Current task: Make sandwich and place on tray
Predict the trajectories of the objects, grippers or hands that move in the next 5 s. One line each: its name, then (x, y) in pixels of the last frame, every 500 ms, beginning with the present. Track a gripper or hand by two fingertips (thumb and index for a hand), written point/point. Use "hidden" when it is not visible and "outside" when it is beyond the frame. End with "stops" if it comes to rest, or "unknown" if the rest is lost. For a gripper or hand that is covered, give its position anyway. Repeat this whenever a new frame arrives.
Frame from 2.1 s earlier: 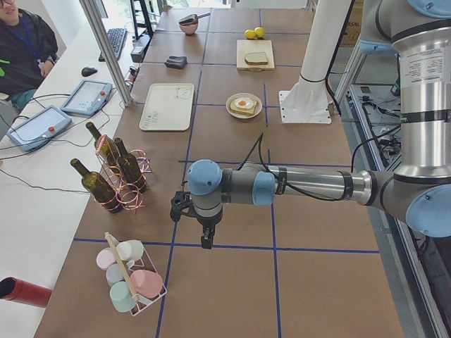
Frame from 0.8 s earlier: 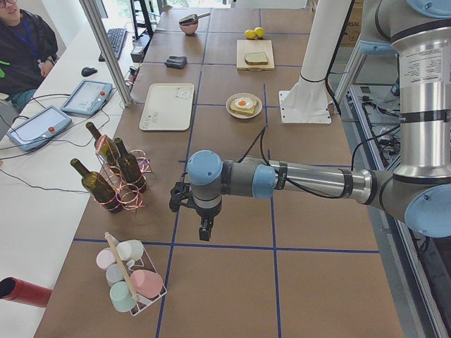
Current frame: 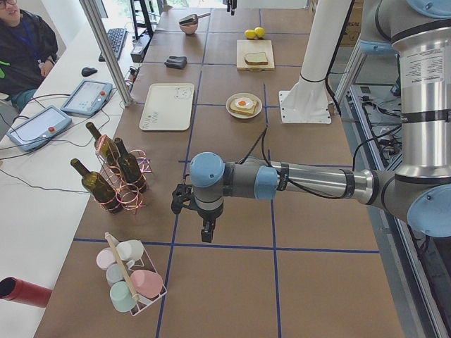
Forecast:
robot's right gripper: (234, 16)/(231, 12) (238, 34)/(235, 31) (250, 48)/(247, 44) (256, 55)/(253, 51) (257, 56)/(255, 52) (257, 57)/(255, 53) (258, 57)/(257, 55) (258, 57)/(257, 56) (258, 56)/(258, 55) (257, 53)/(257, 52) (257, 51)/(257, 51)

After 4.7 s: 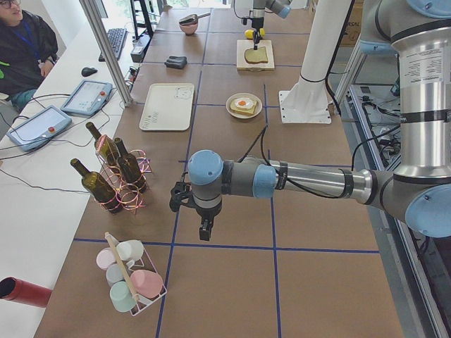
plain bread slice: (256, 55) (252, 65) (248, 75) (244, 85) (244, 90) (244, 95) (244, 100) stops
robot's left gripper: (207, 236)/(213, 211) (207, 236)/(213, 211) (207, 236)/(213, 211) (207, 236)/(213, 211) (207, 236)/(213, 211) (207, 236)/(213, 211) (207, 236)/(213, 212) (207, 236)/(213, 212) (206, 235)/(212, 211) (202, 232)/(209, 207) (183, 216)/(193, 193)
robot's right gripper: (257, 51)/(257, 51) (255, 52)/(255, 52) (247, 63)/(247, 63) (248, 80)/(248, 80) (251, 92)/(251, 91) (249, 95)/(249, 94) (247, 97)/(247, 96) (245, 96)/(246, 94) (241, 87)/(241, 81) (232, 68)/(229, 60) (231, 33)/(225, 27)

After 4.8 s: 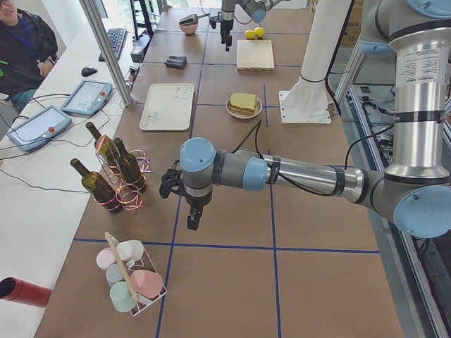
plain bread slice: (243, 101) (243, 101) (243, 101) hidden hidden hidden (243, 101) (243, 101) (243, 101) (243, 101) (231, 96)
round white plate: (244, 106) (244, 106) (244, 106) (244, 106) (244, 106) (244, 106) (244, 106) (244, 106) (244, 106) (243, 106) (232, 101)
bread slice with fried egg: (243, 106) (243, 106) (243, 106) hidden hidden hidden (243, 106) (243, 106) (243, 106) (243, 106) (231, 101)
green-handled reacher tool: (1, 66) (1, 66) (1, 66) (0, 66) (0, 66) hidden hidden (32, 34) (50, 32) (80, 30) (86, 30)
human hand on the right: (40, 68)/(43, 76) (40, 68)/(43, 76) (39, 68)/(42, 76) (39, 68)/(42, 76) (39, 68)/(42, 76) (41, 69)/(43, 76) (44, 69)/(46, 75) (45, 70)/(46, 75) (47, 68)/(48, 74) (49, 66)/(52, 71) outside
human hand on the left: outside outside outside outside outside outside outside (32, 54)/(32, 61) (46, 47)/(47, 54) (69, 37)/(73, 42) (73, 36)/(77, 41)
robot's left gripper: (190, 222)/(199, 199) (179, 203)/(191, 181) (190, 175)/(202, 156) (210, 150)/(216, 131) (227, 129)/(229, 112) (236, 118)/(235, 103) (239, 121)/(238, 110) (241, 121)/(241, 114) (243, 120)/(243, 117) (244, 119)/(244, 118) (240, 113)/(240, 112)
robot's right gripper: (230, 46)/(225, 39) (236, 17)/(230, 11) (240, 8)/(237, 2) stops

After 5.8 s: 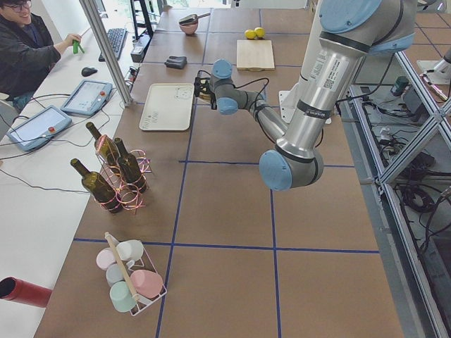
plain bread slice: (211, 88) (192, 89) (174, 90) (165, 93) (165, 96) stops
round white plate: (212, 94) (193, 95) (175, 96) (166, 99) (166, 103) (166, 106) stops
bread slice with fried egg: (211, 94) (193, 95) (174, 95) (166, 98) (166, 102) (166, 106) stops
human hand on the right: outside outside (42, 74)/(46, 78) outside outside outside outside outside outside outside (46, 46)/(47, 44)
human hand on the left: (77, 35)/(80, 40) (61, 53)/(65, 58) (44, 72)/(50, 75) (36, 82)/(41, 86) (35, 87)/(39, 90) (34, 91)/(37, 94) (34, 89)/(38, 93) (35, 88)/(38, 91) (36, 86)/(40, 89) (37, 84)/(41, 87) (38, 82)/(42, 85)
robot's left gripper: (209, 105)/(209, 105) (187, 104)/(187, 103) (173, 104)/(173, 103) (168, 110)/(168, 110) (165, 114)/(165, 113) (163, 116)/(163, 112) (161, 116)/(164, 102) (166, 110)/(170, 95) (175, 120)/(182, 105) (167, 137)/(178, 123) (175, 190)/(186, 171)

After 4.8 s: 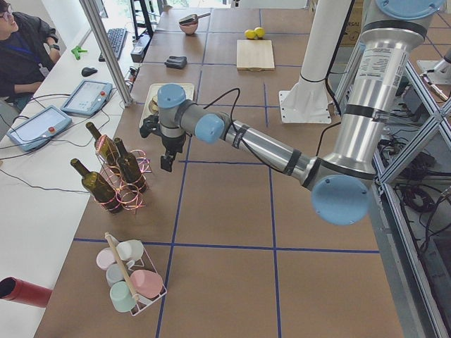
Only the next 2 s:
human hand on the right: (46, 41)/(48, 37) (45, 55)/(45, 56) (44, 69)/(43, 74) (43, 72)/(42, 79) (43, 73)/(42, 79)
robot's left gripper: (169, 171)/(180, 154) (192, 212)/(200, 191) (211, 236)/(218, 212) (211, 245)/(218, 219) (214, 248)/(220, 222)

